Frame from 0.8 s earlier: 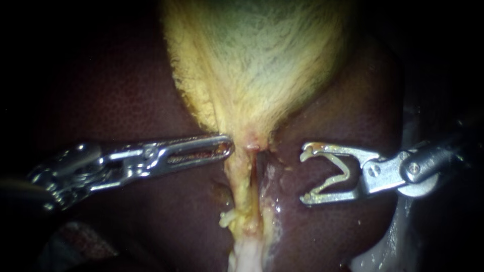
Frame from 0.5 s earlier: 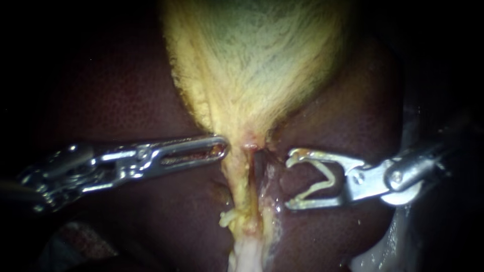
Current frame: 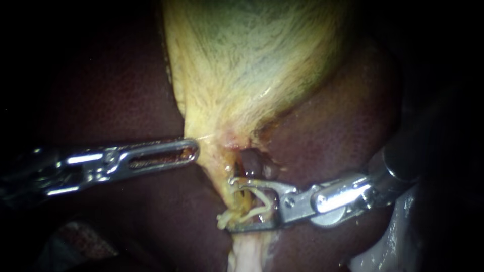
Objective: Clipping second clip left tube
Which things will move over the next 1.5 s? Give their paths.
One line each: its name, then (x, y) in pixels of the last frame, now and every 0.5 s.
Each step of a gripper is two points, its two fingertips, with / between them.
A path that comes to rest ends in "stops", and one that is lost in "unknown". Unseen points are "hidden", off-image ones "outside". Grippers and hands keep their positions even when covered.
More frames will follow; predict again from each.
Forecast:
pale plastic surgical clip: (250, 204) (257, 196) (245, 205) (232, 213)
left gripper: (198, 149)/(197, 153) (198, 153)/(197, 157) (207, 152)/(206, 156) (216, 151)/(215, 155)
right gripper: (231, 181)/(228, 229) (241, 175)/(237, 218) (232, 188)/(224, 218) (223, 201)/(211, 218)

